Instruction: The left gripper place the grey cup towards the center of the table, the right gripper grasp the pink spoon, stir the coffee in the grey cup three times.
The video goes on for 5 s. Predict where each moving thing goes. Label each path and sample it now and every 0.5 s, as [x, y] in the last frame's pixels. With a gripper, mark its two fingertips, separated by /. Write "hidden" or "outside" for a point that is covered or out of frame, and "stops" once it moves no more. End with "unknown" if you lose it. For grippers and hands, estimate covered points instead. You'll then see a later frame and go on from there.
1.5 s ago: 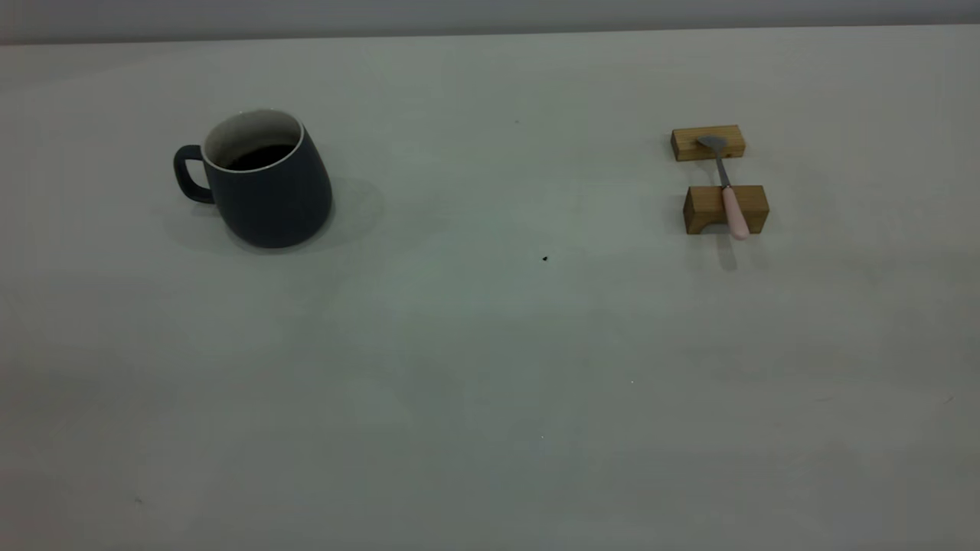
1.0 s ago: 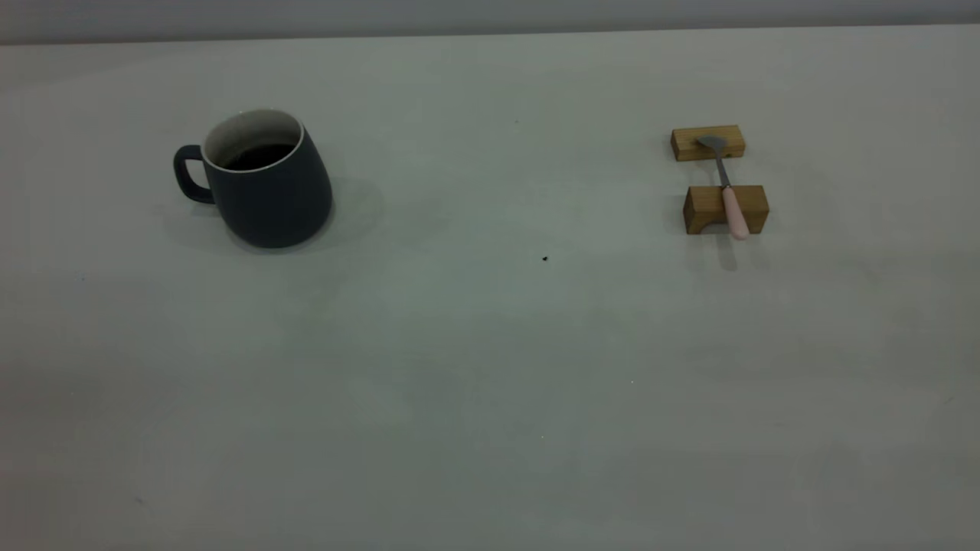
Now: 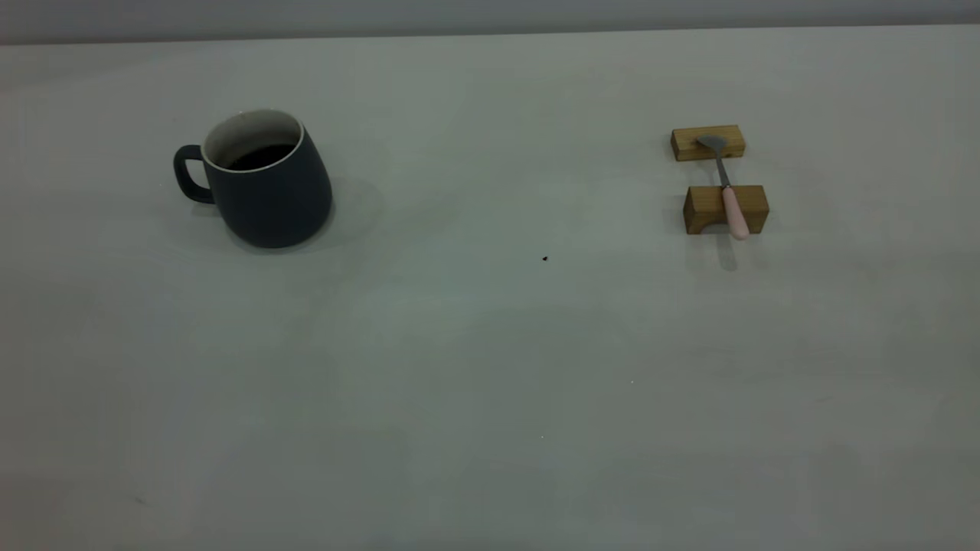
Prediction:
dark grey cup: [263, 179] [263, 179] [263, 179] [263, 179] [263, 179] [294, 182] [365, 190] [419, 195] stops
robot's left gripper: outside outside [5, 47]/[25, 104] [154, 107]/[142, 162] [185, 142]/[171, 184] [220, 146]/[209, 179] [303, 155]/[294, 184] [364, 162]/[356, 192] [365, 140]/[352, 202] outside outside

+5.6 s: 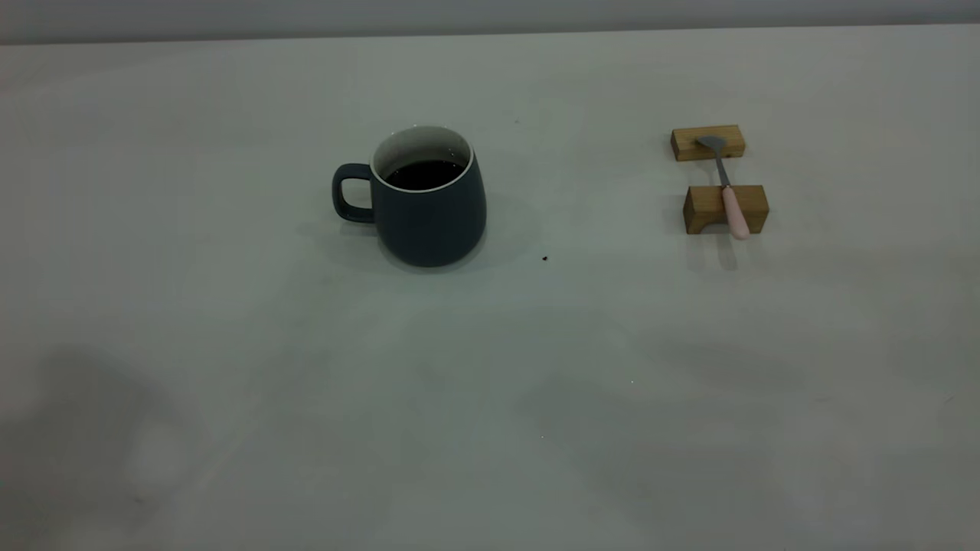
pink-handled spoon: [726, 188] [726, 188] [726, 188] [726, 188] [726, 188] [726, 188] [726, 188] [726, 188] [726, 188] [726, 185] [725, 161]
robot's right gripper: outside outside outside outside outside outside outside outside [961, 94]/outside [769, 204]/[842, 199] [721, 226]/[784, 216]

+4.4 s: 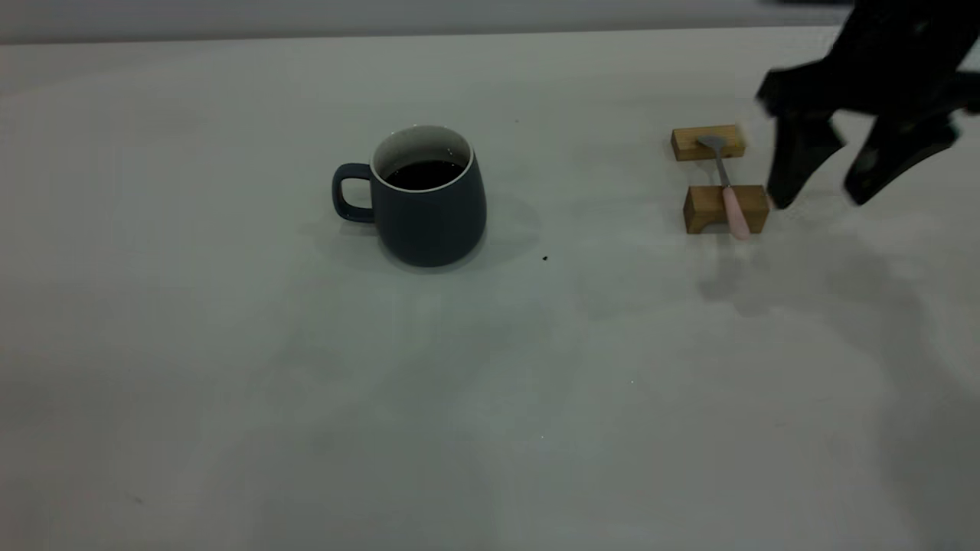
pink-handled spoon: [726, 188] [725, 164] [724, 139] [723, 114] hidden hidden [386, 95] [402, 129] [402, 133] [406, 137] [411, 142]
robot's right gripper: [780, 195]/[854, 190] [727, 223]/[790, 213] [718, 230]/[764, 221] [739, 169]/[753, 166] outside outside [343, 35]/[344, 52] [363, 81]/[363, 96] [407, 78]/[406, 91] [369, 95]/[367, 107] [403, 101]/[402, 111]

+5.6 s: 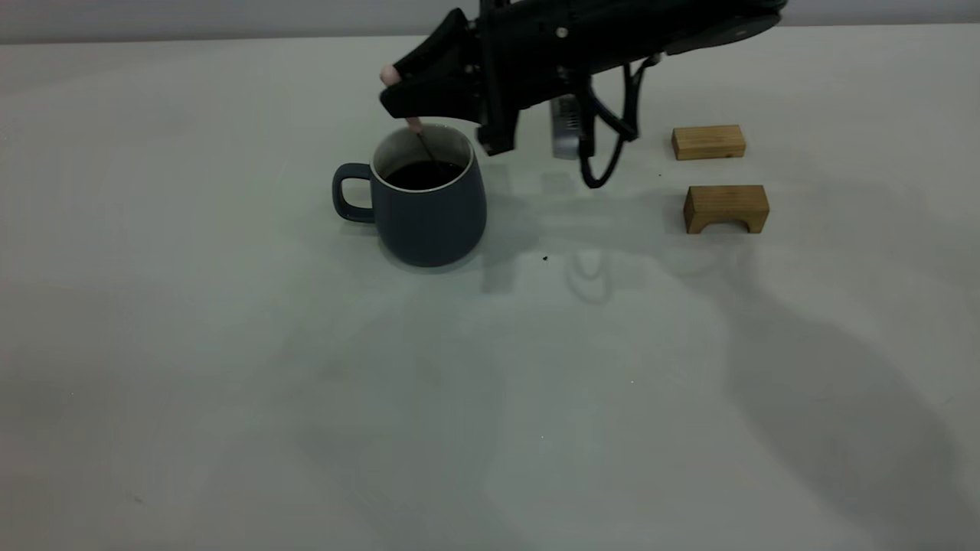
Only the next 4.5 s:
pink-handled spoon: [423, 138] [401, 141] [410, 136] [421, 167] [402, 172] stops
robot's right gripper: [392, 88]/[391, 101] [377, 91]/[376, 103] [384, 88]/[382, 101] [398, 125]/[401, 143] [375, 86]/[399, 156] outside outside outside outside outside

